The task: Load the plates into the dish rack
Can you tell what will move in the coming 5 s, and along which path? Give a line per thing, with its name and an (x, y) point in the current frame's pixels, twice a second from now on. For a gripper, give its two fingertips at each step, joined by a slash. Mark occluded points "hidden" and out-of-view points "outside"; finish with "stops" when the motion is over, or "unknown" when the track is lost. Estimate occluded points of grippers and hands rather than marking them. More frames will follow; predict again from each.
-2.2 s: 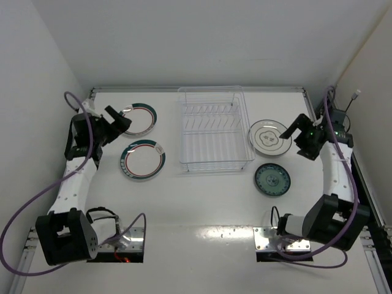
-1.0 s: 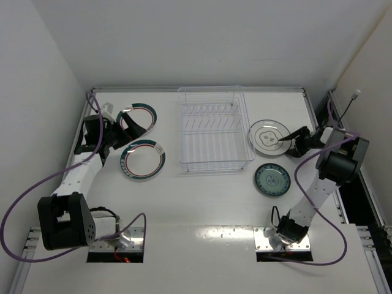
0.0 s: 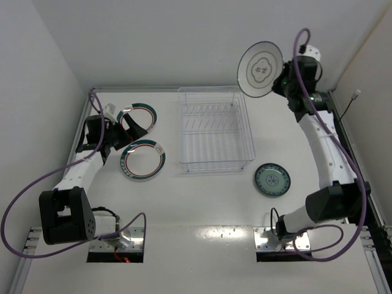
white plate with thin dark rim: (260, 69) (244, 99) (243, 104) (238, 108) stops
small green patterned plate: (273, 179) (273, 179) (273, 179) (273, 179) (272, 179) (268, 177) (267, 175) (276, 161) (286, 130) hidden hidden
robot's right gripper: (276, 82)/(278, 83) (258, 99)/(260, 100) (256, 103)/(257, 103) (246, 105)/(255, 105) (307, 134)/(318, 142) (281, 187)/(285, 198) (272, 185)/(272, 192) (295, 171)/(296, 172) (286, 122)/(287, 123) (252, 97)/(254, 98) (233, 97)/(235, 97)

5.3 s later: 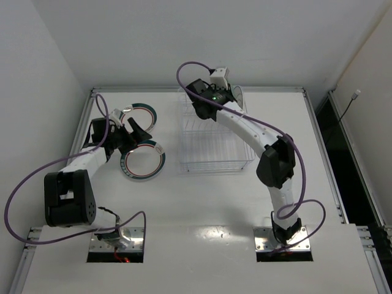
plate with green and red rim: (143, 159) (143, 159) (143, 159) (143, 159) (143, 159) (143, 159) (150, 156) (142, 103) (145, 98) (156, 106) (179, 99)
robot's left gripper: (138, 145)/(151, 136) (138, 146)/(152, 136) (139, 147)/(152, 138) (126, 151)/(140, 139) (121, 183)/(133, 166) (133, 182)/(138, 171) (139, 171)/(140, 171) (127, 120)/(128, 119) (128, 117)/(129, 117) (139, 123)/(139, 123) (124, 121)/(140, 109)
robot's right gripper: (236, 100)/(237, 100) (236, 111)/(238, 111) (231, 109)/(240, 109) (201, 74)/(222, 74) (197, 88)/(218, 86) (197, 89)/(219, 86) (205, 86)/(227, 85) (195, 90)/(212, 89) (188, 100)/(186, 105) (171, 107)/(168, 111) (178, 111)/(179, 112)

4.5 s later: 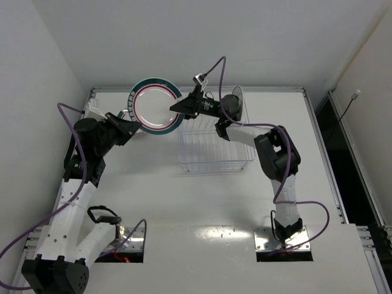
plate with green and red rim: (156, 106) (180, 98) (217, 78) hidden (225, 107) stops
plate with green and red rim: (137, 119) (137, 119) (137, 119) (137, 119) (137, 119) (137, 119) (137, 119) (137, 119) (141, 119) (133, 84) (172, 108)
robot's left gripper: (140, 123)/(140, 123) (121, 121)/(138, 109) (110, 150)/(131, 140) (110, 152)/(132, 144) (112, 153)/(134, 145) (117, 153)/(136, 142) (130, 149)/(134, 135) (134, 138)/(135, 133) (135, 133)/(135, 132) (124, 106)/(124, 106) (160, 128)/(160, 128)
robot's right gripper: (170, 108)/(167, 112) (181, 109)/(182, 109) (232, 91)/(235, 92) (231, 103)/(234, 103) (229, 108)/(235, 107) (237, 68)/(257, 70) (218, 80)/(234, 81) (233, 90)/(249, 90) (229, 92)/(244, 93) (200, 117)/(209, 117) (196, 122)/(198, 118)

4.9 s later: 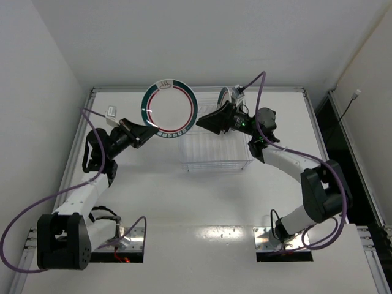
plate with green and red rim: (170, 108) (188, 105) (224, 87) hidden hidden hidden hidden hidden hidden hidden hidden
robot's left gripper: (158, 128)/(158, 128) (173, 122)/(175, 119) (130, 118)/(148, 113) (111, 141)/(131, 134) (111, 141)/(130, 134) stops
robot's right gripper: (197, 122)/(199, 118) (201, 117)/(202, 117) (233, 99)/(235, 99) (230, 99)/(232, 99) (227, 104)/(229, 104) (226, 105)/(228, 105) (226, 108)/(228, 108) (224, 104)/(226, 104) (219, 113)/(221, 113) (228, 106)/(230, 106) (228, 110)/(229, 110)

